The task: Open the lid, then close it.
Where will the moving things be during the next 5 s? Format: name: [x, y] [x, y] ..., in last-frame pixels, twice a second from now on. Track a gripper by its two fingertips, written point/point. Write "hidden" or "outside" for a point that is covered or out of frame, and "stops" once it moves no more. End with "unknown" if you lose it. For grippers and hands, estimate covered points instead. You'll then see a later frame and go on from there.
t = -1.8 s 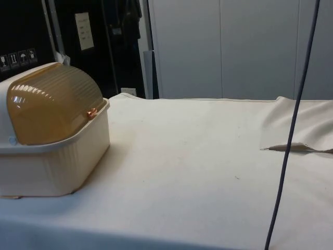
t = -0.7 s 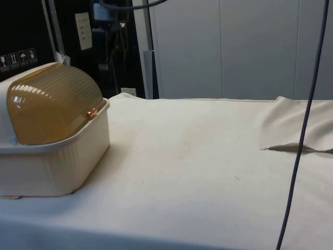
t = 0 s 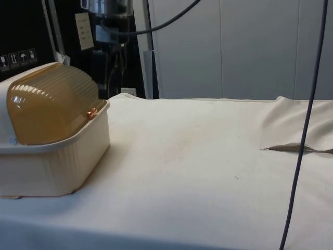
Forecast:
black robot gripper: [104, 97]/[116, 85] [100, 106]/[113, 94] [96, 110]/[110, 99] [93, 114]/[107, 102] [92, 115]/[106, 103] [96, 114]/[102, 108] [100, 113]/[103, 110] [104, 113]/[106, 110] [104, 113]/[106, 111] [101, 113]/[104, 111] [100, 113]/[102, 110]

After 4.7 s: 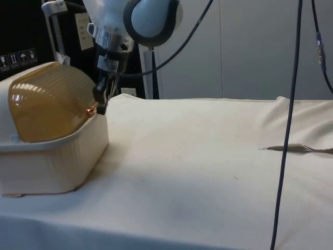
amber translucent lid: [53, 101] [55, 102] [50, 100] [47, 97] [45, 95] [41, 94] [38, 94] [34, 94] stops
black robot gripper: [100, 113]/[103, 110] [99, 113]/[102, 110] [94, 111]/[96, 108] [89, 102]/[92, 99] [83, 94]/[86, 92] [74, 81]/[77, 79] [63, 73]/[67, 71] [53, 66]/[57, 63] [45, 52]/[49, 49] [39, 33]/[43, 31] [35, 21]/[40, 19]

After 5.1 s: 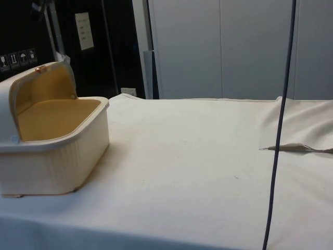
black robot gripper: [34, 20]/[40, 17] [34, 22]/[41, 18] [29, 21]/[40, 16] [23, 33]/[38, 27] [17, 46]/[36, 38] [17, 55]/[34, 48] [27, 59]/[31, 56] [29, 65]/[33, 62] [30, 66]/[34, 63] [32, 68]/[36, 65] [35, 70]/[39, 67]

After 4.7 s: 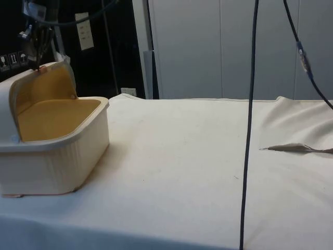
amber translucent lid: [32, 94] [34, 94] [37, 94] [39, 93] [36, 93] [32, 94] stops
black robot gripper: [33, 69]/[37, 66] [37, 71]/[41, 68] [41, 72]/[45, 70] [44, 71]/[48, 69] [45, 69]/[49, 67] [45, 69]/[48, 66] [41, 62]/[45, 60] [35, 60]/[39, 57] [29, 62]/[33, 60] [28, 66]/[32, 63] [30, 68]/[34, 66]

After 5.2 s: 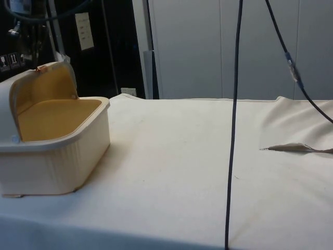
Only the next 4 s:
amber translucent lid: [32, 94] [35, 94] [38, 93] [42, 94] [45, 97] [50, 101] [53, 103] stops
black robot gripper: [31, 69]/[35, 66] [37, 70]/[41, 68] [47, 74]/[50, 71] [59, 80]/[62, 78] [73, 92]/[76, 89] [84, 101]/[86, 99] [96, 107]/[99, 105] [113, 106]/[115, 104] [125, 108]/[128, 105]

